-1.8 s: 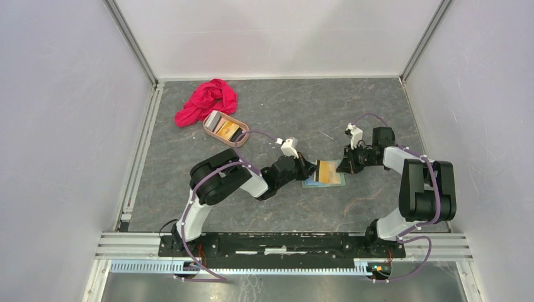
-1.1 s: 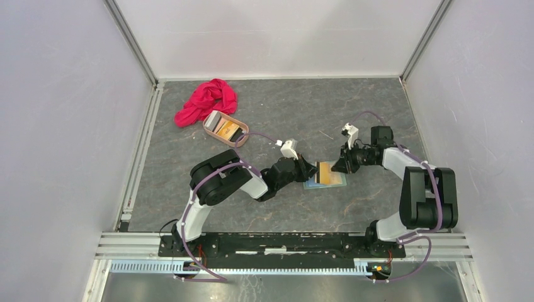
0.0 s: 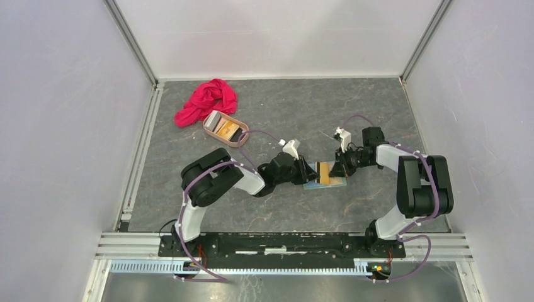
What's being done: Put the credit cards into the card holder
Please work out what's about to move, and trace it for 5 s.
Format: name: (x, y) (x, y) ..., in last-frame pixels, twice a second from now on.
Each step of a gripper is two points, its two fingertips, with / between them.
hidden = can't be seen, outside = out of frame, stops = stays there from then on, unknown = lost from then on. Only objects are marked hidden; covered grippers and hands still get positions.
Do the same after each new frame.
robot's right gripper: (330, 174)/(330, 174) (329, 174)/(330, 173) (333, 167)/(334, 166) (334, 168)/(335, 167) (333, 172)/(334, 171) (331, 172)/(332, 172) (331, 168)/(333, 167) (338, 166)/(339, 166) (327, 168)/(328, 167) (327, 168)/(328, 167) (332, 165)/(333, 164)

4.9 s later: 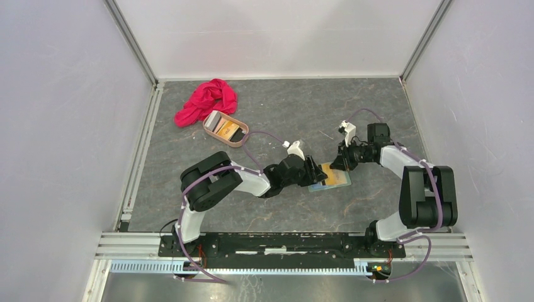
robot's left gripper: (319, 177)/(326, 176) (322, 177)/(330, 175) (325, 176)/(332, 175) (330, 175)/(338, 174) (334, 175)/(342, 174) (333, 175)/(341, 174) (324, 168)/(332, 168) (288, 144)/(301, 150) (231, 122)/(251, 127) (204, 112)/(223, 114) (202, 116)/(221, 119)
robot's right gripper: (330, 166)/(331, 165) (348, 158)/(349, 158) (352, 166)/(352, 166) (350, 166)/(350, 166) (350, 166)/(350, 166) (350, 165)/(351, 165) (347, 161)/(349, 159) (338, 156)/(340, 152) (333, 161)/(334, 156) (331, 167)/(333, 158) (329, 165)/(332, 157)

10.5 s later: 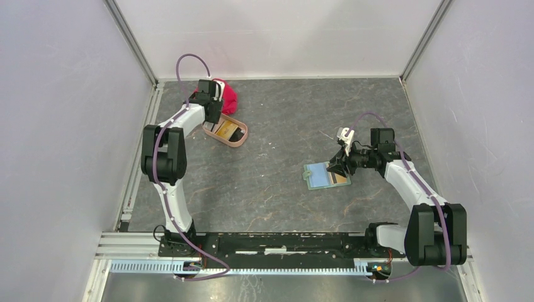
silver credit card with black stripe: (213, 123) (212, 122) (210, 122) (209, 121) (234, 118) (265, 134) (296, 151) (318, 162) (321, 162) (324, 164) (329, 164)
robot's left gripper: (203, 117)/(213, 120) (204, 116)/(211, 117) (209, 116)/(209, 116) (213, 117)/(213, 117) (233, 115)/(233, 115) (278, 155)/(278, 155) (303, 160)/(303, 160) (316, 160)/(316, 160) (319, 161)/(319, 161) (321, 163)/(321, 163) (296, 154)/(307, 162)

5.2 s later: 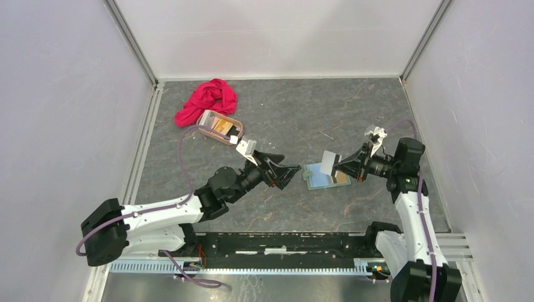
silver credit card with black stripe: (330, 164) (334, 162) (335, 165) (335, 165) (334, 167) (332, 171) (332, 173) stops
robot's left gripper: (285, 156)/(299, 165) (285, 172)/(303, 178) (284, 172)/(304, 177) (292, 175)/(310, 179) (298, 177)/(314, 181) (299, 180)/(313, 183) (300, 180)/(313, 183) (300, 180)/(313, 183) (302, 180)/(313, 183) (303, 179)/(314, 182) (304, 171)/(316, 176)
robot's right gripper: (333, 165)/(333, 165) (339, 168)/(339, 168) (339, 167)/(339, 167) (338, 166)/(338, 166) (338, 168)/(338, 168) (336, 172)/(336, 172) (336, 174)/(336, 174) (336, 173)/(336, 173) (335, 174)/(335, 174) stops

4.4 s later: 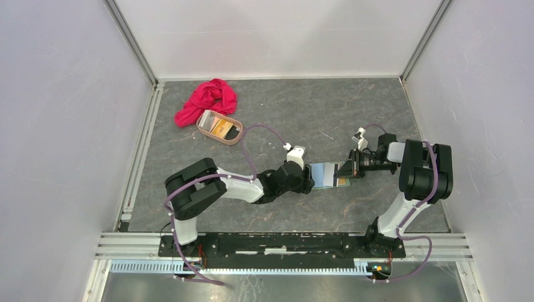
robot's left gripper: (303, 179)/(314, 182) (303, 173)/(315, 177) (319, 157)/(329, 162) (317, 169)/(326, 173) (305, 169)/(315, 173) (320, 152)/(329, 156) (330, 159)/(336, 161) (319, 150)/(326, 153) (304, 159)/(310, 163) (314, 157)/(320, 160) (307, 163)/(313, 166)

